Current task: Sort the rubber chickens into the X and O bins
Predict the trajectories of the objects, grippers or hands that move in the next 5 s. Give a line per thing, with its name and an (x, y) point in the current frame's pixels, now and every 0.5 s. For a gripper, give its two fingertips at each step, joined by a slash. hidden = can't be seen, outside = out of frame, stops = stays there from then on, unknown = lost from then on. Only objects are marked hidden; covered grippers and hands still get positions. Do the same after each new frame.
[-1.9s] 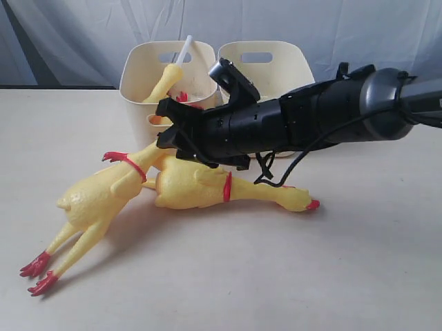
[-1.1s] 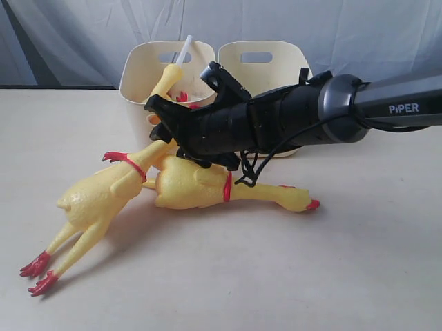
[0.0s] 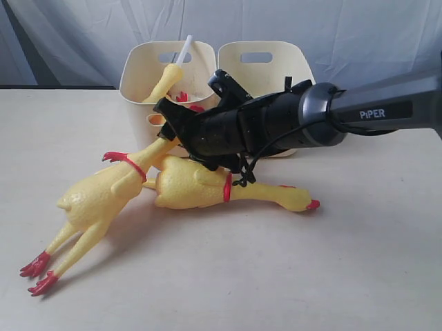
yellow rubber chicken: (108, 194) (108, 194) (108, 194) (108, 195) (99, 199) (85, 175) (106, 126) (177, 65) (266, 0) (323, 1) (318, 22)
robot's right gripper: (163, 133)/(191, 153) (160, 131)/(184, 149) (162, 132)/(182, 147) (164, 135)/(176, 144) (154, 139)/(163, 146) (131, 102)/(141, 110) (143, 21)/(155, 30) outside outside outside outside

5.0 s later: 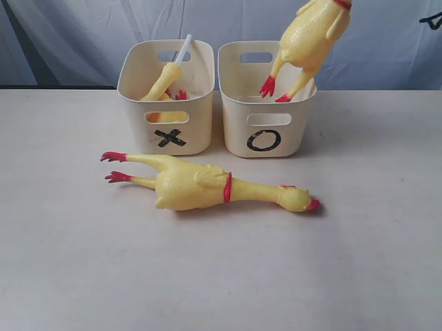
yellow rubber chicken: (318, 22) (300, 44) (281, 60) (270, 65) (268, 69) (268, 70) (268, 70) (274, 73) stops
robot's right gripper: outside outside outside outside (295, 5)/(303, 9) (295, 6)/(303, 9) (290, 7)/(306, 12) (286, 16)/(303, 21) (282, 27)/(298, 31) (274, 29)/(291, 27) (278, 83)/(284, 77)

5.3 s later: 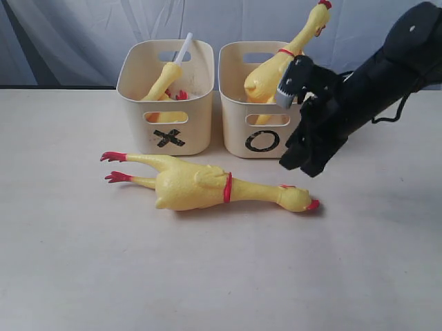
yellow rubber chicken: (206, 185) (207, 183) (208, 180) (203, 175) (178, 147) (189, 82) (245, 47) (285, 56) (284, 72) (283, 80) (280, 81)
robot's right gripper: (281, 164)/(286, 146) (265, 202)/(269, 174) (268, 203)/(270, 186) (267, 214)/(269, 199) (242, 202)/(245, 188) (230, 142)/(239, 132) (290, 91)/(304, 85) (313, 108)/(327, 103) (308, 119)/(322, 115) (307, 127)/(320, 123) (302, 128)/(320, 122)

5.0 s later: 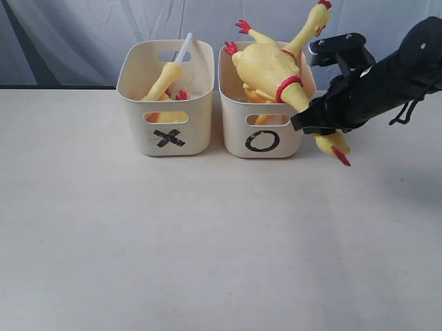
robot's right gripper: (302, 128)/(320, 122) (293, 92)/(323, 84) (290, 56)/(307, 53) (270, 55)/(270, 55) (264, 38)/(264, 38) (258, 54)/(259, 54) (255, 64)/(256, 64) (248, 75)/(248, 75) (239, 89)/(240, 89) (234, 94)/(234, 94) (237, 65)/(237, 65)

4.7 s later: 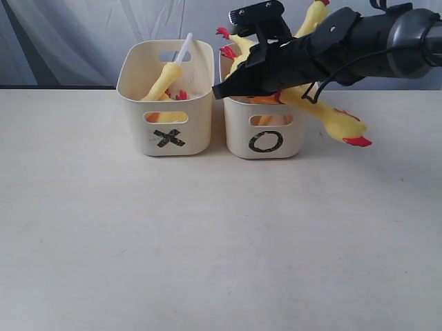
robot's right gripper: (233, 84)/(234, 84) (242, 48)/(242, 48) (251, 54)/(252, 54) (242, 87)/(242, 87) (241, 90)/(242, 90) (243, 61)/(243, 61) (271, 20)/(272, 20) (367, 5)/(367, 5) outside outside outside

